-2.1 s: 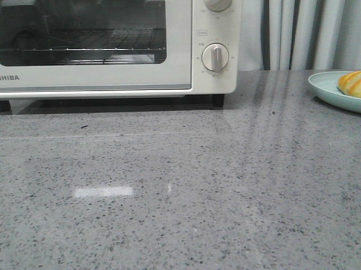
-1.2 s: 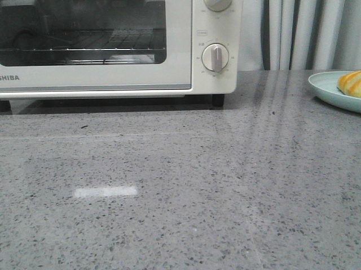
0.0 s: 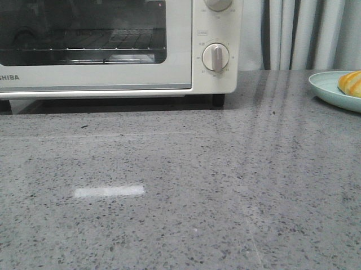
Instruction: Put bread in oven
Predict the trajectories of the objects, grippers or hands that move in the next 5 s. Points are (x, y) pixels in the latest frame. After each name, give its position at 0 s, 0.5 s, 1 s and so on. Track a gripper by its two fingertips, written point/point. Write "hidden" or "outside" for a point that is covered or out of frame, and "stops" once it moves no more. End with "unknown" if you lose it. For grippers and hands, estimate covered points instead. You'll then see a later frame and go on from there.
oven door with glass window: (95, 44) (95, 44) (95, 44) (95, 44) (95, 44) (95, 44) (96, 45) (95, 115) stops

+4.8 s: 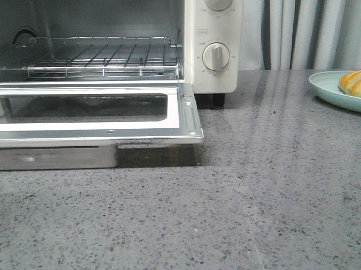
golden croissant bread: (353, 84) (353, 84) (351, 71) hidden hidden hidden (93, 34) (90, 40) stops
right gripper: outside (358, 61)/(360, 59) (357, 48)/(360, 48) outside outside outside (86, 37)/(131, 45) (90, 48)/(150, 35) outside outside outside

